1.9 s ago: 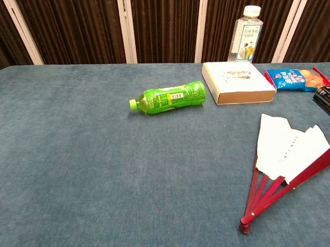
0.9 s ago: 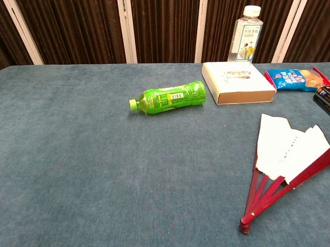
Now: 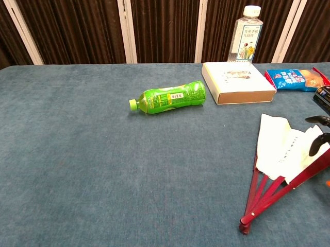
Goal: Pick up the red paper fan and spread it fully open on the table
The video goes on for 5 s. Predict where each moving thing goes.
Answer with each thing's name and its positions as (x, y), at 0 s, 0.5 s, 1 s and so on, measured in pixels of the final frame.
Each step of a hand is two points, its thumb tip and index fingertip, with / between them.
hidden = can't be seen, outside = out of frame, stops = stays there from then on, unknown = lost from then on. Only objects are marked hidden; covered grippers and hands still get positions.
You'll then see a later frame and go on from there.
red and white folding paper fan: (285, 163) (285, 163) (285, 163) (283, 158) (281, 150) (279, 123) (242, 86) (174, 56) (112, 46) (111, 43) (113, 49)
left robot hand: outside outside outside outside outside outside outside outside outside (16, 109)/(13, 76) (79, 110)/(74, 75)
right robot hand: (326, 183)/(311, 155) (313, 189)/(301, 166) (301, 186)/(297, 170) (292, 175)/(294, 166) (294, 157)/(295, 150) (290, 125)/(294, 118) (252, 78)/(254, 68) (186, 39)/(186, 28) (122, 25)/(123, 14) (114, 24)/(116, 12) (118, 29)/(119, 17)

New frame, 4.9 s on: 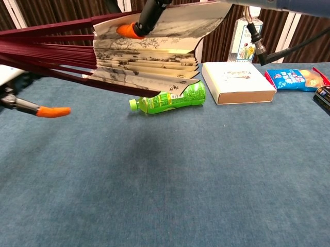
red and white folding paper fan: (112, 49) (114, 45) (123, 43) (130, 40) (144, 36) (149, 36) (153, 41) (143, 58) (131, 77) (122, 96) (125, 107)
left robot hand: (70, 110)/(64, 74) (115, 110)/(110, 78) (145, 99)/(135, 75) (144, 91)/(131, 74) (105, 74)/(86, 65) (75, 64)/(55, 58) (64, 60)/(46, 54) (57, 66)/(40, 59) (47, 74)/(34, 65) (33, 88)/(36, 68) (12, 107)/(36, 65)
right robot hand: (117, 30)/(118, 18) (120, 24)/(121, 12) (132, 20)/(133, 8) (147, 10)/(148, 2) (192, 2)/(192, 0) (210, 9)/(209, 3) (221, 27)/(222, 17) (235, 47)/(225, 30) (256, 64)/(232, 37) (293, 73)/(263, 33) (308, 80)/(280, 40)

